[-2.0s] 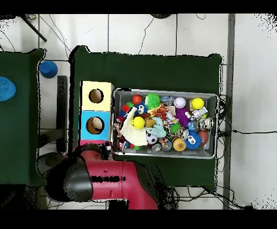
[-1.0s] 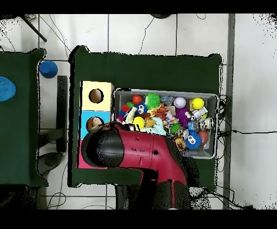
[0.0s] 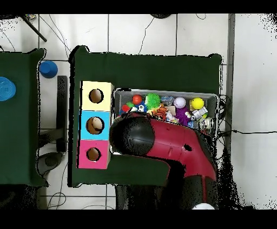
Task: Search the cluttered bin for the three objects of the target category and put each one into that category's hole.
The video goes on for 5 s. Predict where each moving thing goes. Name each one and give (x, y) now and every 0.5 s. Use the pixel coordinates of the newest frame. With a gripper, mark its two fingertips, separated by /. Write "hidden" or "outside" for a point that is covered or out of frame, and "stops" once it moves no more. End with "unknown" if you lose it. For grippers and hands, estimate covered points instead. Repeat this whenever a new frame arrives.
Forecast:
gripper: (137, 118)/(147, 118) (160, 118)/(170, 120) (174, 119)/(184, 122) (184, 120)/(194, 123) (192, 114)/(202, 117) (194, 108)/(204, 111) (185, 115)/(194, 117) (178, 121)/(187, 122) (176, 122)/(185, 124) (178, 120)/(187, 122) (179, 120)/(188, 122)

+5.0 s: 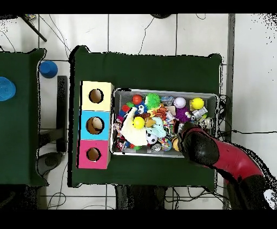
gripper: (179, 120)/(188, 122) (182, 123)/(191, 125) (190, 125)/(198, 127) (192, 124)/(200, 126) (189, 124)/(197, 124) (183, 122)/(191, 122) (180, 125)/(187, 125) (184, 125)/(191, 126) (190, 128)/(197, 129) (190, 127)/(197, 128) (188, 125)/(195, 125)

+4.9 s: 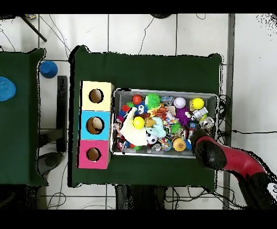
gripper: (188, 125)/(196, 125) (191, 124)/(191, 124) (191, 124)/(191, 124) (197, 128)/(197, 128) (206, 136)/(206, 136) (195, 137)/(203, 137) (191, 137)/(199, 137) (194, 135)/(201, 136) (197, 137)/(204, 140) stops

